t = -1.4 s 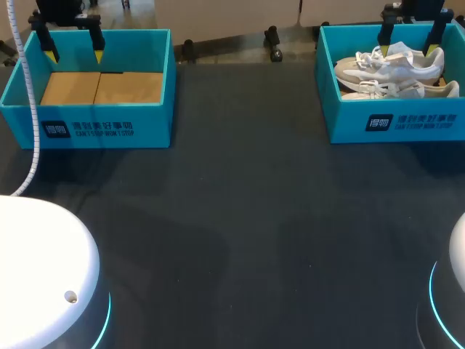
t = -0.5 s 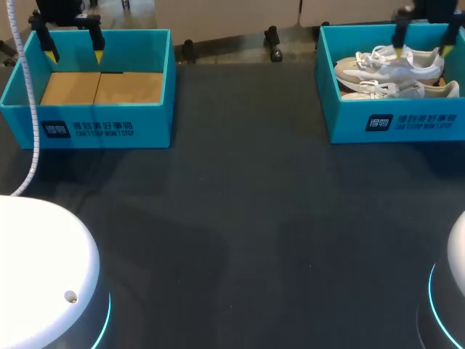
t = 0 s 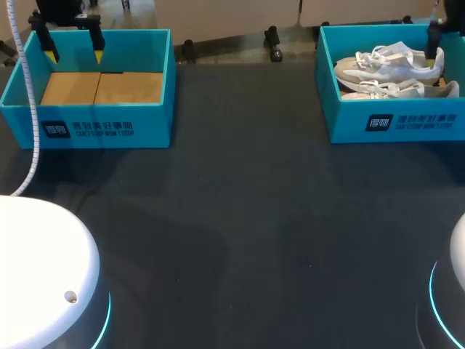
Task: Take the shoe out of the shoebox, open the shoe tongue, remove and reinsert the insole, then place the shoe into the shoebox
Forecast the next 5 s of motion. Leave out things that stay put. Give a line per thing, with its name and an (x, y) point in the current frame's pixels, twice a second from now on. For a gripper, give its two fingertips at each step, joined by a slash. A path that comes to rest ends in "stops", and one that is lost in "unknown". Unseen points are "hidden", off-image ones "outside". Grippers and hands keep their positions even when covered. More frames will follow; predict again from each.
white sneaker: (399, 100) (399, 100) (399, 100) (399, 100) (400, 96) (402, 78) (402, 55) (396, 40) (371, 49) (344, 61) (314, 78)
robot's right gripper: (434, 69)/outside (436, 80)/outside (432, 95)/outside (435, 105)/(460, 104) (452, 103)/(456, 103) (464, 76)/outside outside (464, 33)/outside (436, 46)/(441, 45) (416, 57)/(420, 57) (386, 70)/(391, 70)

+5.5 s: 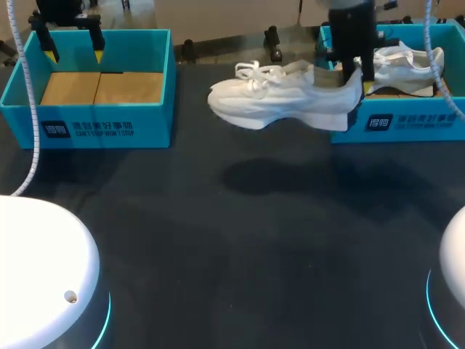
white sneaker: (286, 97) (282, 103) (271, 122) (256, 154) (244, 183) (235, 214) (246, 228) (249, 226) stops
robot's right gripper: (357, 95)/(362, 95) (355, 98)/(360, 97) (344, 120)/(349, 119) (326, 158)/(330, 158) (323, 179)/(327, 179) (307, 206)/(312, 205) (314, 218)/(318, 218) (316, 220)/(321, 220) (304, 211)/(337, 208) (281, 194)/(321, 179) (279, 195)/(310, 168)

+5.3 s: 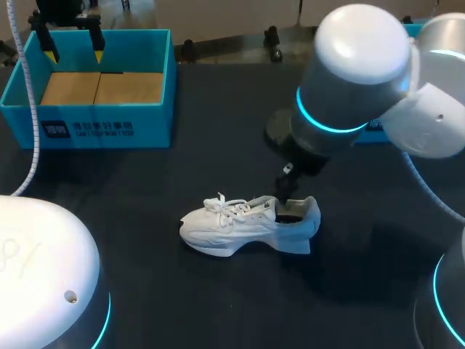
robot's right gripper: (283, 198)/(308, 167) (288, 202)/(306, 169) (317, 206)/(318, 168) (341, 209)/(338, 171) (354, 213)/(347, 176) (353, 214)/(347, 178) (354, 216)/(347, 179) (344, 218)/(340, 184) (329, 228)/(326, 195) (317, 238)/(317, 204) (307, 243)/(308, 210)

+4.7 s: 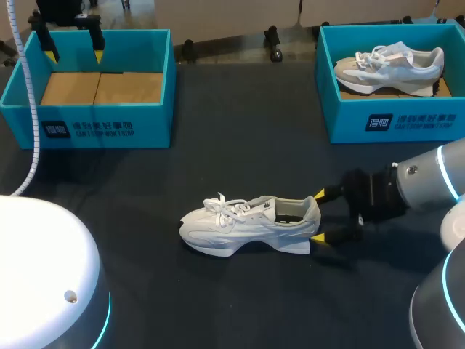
robot's left gripper: (59, 60)/(97, 60) (59, 60)/(97, 60) (59, 60)/(97, 60) (59, 60)/(97, 60) (59, 60)/(97, 60) (59, 60)/(97, 60) (59, 60)/(97, 60) (60, 60)/(98, 60) (57, 75)/(97, 70) (80, 110)/(122, 106) (110, 139)/(154, 136)
robot's right gripper: (314, 239)/(314, 205) (304, 243)/(305, 210) (296, 242)/(297, 210) (293, 245)/(294, 216) (297, 240)/(296, 212) (300, 238)/(298, 210) stops

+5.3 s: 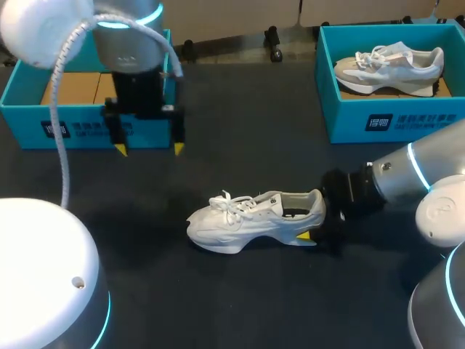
robot's left gripper: (132, 153)/(176, 152) (168, 176)/(213, 174) (195, 190)/(239, 191) (221, 195)/(263, 197) (241, 191)/(282, 195) (245, 199)/(284, 205) (236, 202)/(273, 209) (224, 195)/(263, 201) (230, 203)/(250, 206) (222, 197)/(224, 198) (201, 208)/(203, 208)

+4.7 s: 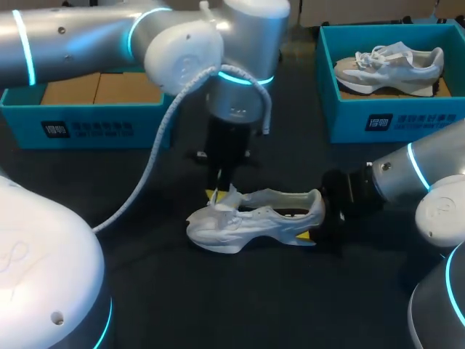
robot's left gripper: (212, 199)/(214, 199) (198, 216)/(200, 216) (189, 214)/(217, 215) (196, 195)/(236, 202) (214, 175)/(245, 195) (227, 169)/(247, 198) (234, 170)/(250, 201) (260, 190)/(263, 206) (281, 205)/(281, 205) (280, 204)/(280, 205) (273, 216)/(273, 216)

